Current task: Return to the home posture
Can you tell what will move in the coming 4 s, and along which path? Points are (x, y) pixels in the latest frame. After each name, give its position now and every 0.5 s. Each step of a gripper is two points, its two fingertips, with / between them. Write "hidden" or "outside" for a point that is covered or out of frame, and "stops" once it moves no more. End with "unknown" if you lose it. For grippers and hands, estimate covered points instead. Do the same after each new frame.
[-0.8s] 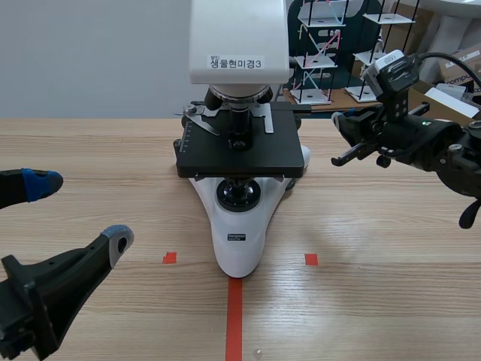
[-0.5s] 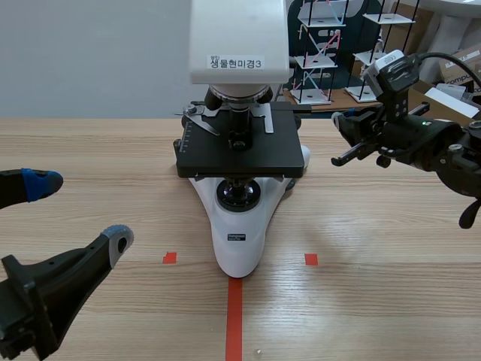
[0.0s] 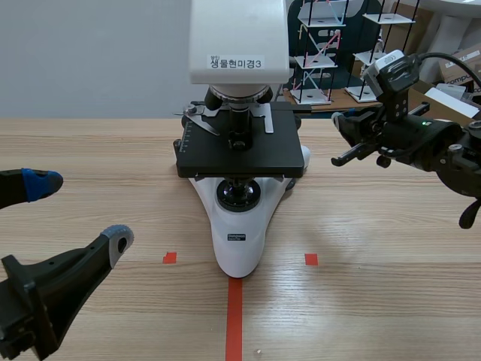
robot's right gripper: (342, 119)/(343, 119) (342, 135)/(385, 115) (379, 165)/(454, 133) (392, 236)/(476, 202) (389, 230)/(478, 202) (388, 231)/(477, 202) stops

